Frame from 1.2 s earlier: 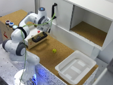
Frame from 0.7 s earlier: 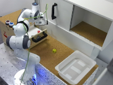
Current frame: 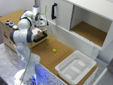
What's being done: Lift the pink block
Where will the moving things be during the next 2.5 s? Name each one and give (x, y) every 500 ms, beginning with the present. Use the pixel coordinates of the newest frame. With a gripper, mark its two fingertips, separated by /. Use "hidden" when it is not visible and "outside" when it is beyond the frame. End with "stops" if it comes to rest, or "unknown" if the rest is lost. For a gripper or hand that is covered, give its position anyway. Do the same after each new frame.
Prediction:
pinkish-red block: (39, 32) (39, 32) (39, 32) (39, 32) (39, 31) (40, 30)
gripper: (40, 27)/(34, 28) (42, 30)/(36, 30) (43, 31)/(37, 31) (43, 31)/(38, 31) (41, 30)/(39, 30) (42, 26)/(39, 26)

